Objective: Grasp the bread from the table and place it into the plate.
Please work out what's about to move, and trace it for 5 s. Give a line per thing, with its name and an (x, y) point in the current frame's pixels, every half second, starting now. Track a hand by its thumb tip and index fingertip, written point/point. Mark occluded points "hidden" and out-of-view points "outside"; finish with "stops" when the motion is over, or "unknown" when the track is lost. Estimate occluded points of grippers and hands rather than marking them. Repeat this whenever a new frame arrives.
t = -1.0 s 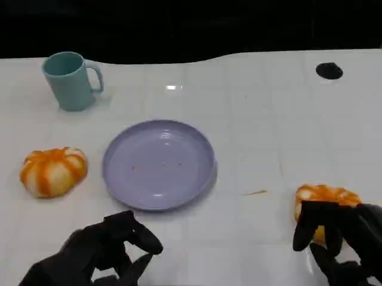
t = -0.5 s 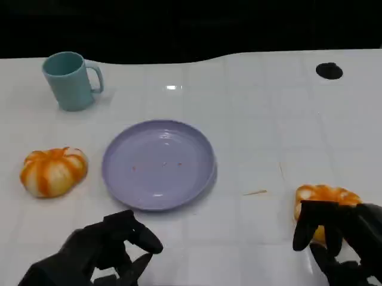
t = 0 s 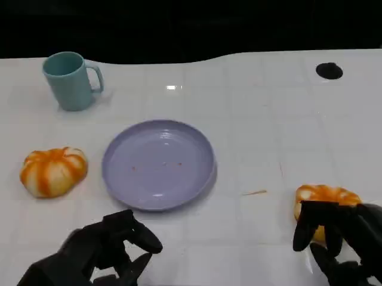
orange striped bread bun: (328, 213) (328, 213) (328, 213) (328, 213) (328, 213) (325, 210) (318, 203) (311, 195) (290, 188) (255, 175) (214, 160)
left robot hand: (150, 254)/(159, 250) (149, 253)/(158, 249) (150, 255)/(159, 250) (152, 256)/(161, 252) (154, 256)/(164, 253) (156, 257)/(165, 252) (157, 256)/(166, 252) (157, 258)/(167, 253) (157, 258)/(167, 254) (159, 259)/(169, 256) (162, 262)/(173, 258)
right robot hand: (312, 245)/(297, 248) (310, 242)/(291, 241) (318, 242)/(294, 207) (325, 247)/(299, 184) (321, 248)/(301, 185) (313, 236)/(301, 187) (303, 222)/(297, 183) (298, 216)/(288, 185) (276, 211)/(269, 185) (242, 201)/(236, 175) (202, 185)/(194, 161)

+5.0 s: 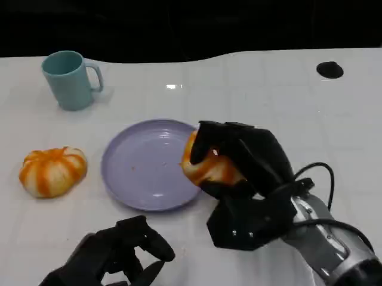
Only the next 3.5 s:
orange striped bread bun: (214, 160) (183, 150) (156, 178) (152, 178) stops
right robot hand: (202, 185)/(194, 161) (171, 174)/(161, 148) (158, 179)/(141, 138) (164, 182)/(149, 132) (171, 192)/(152, 140) (209, 201)/(187, 169) (262, 220)/(246, 212) (304, 237)/(289, 241)

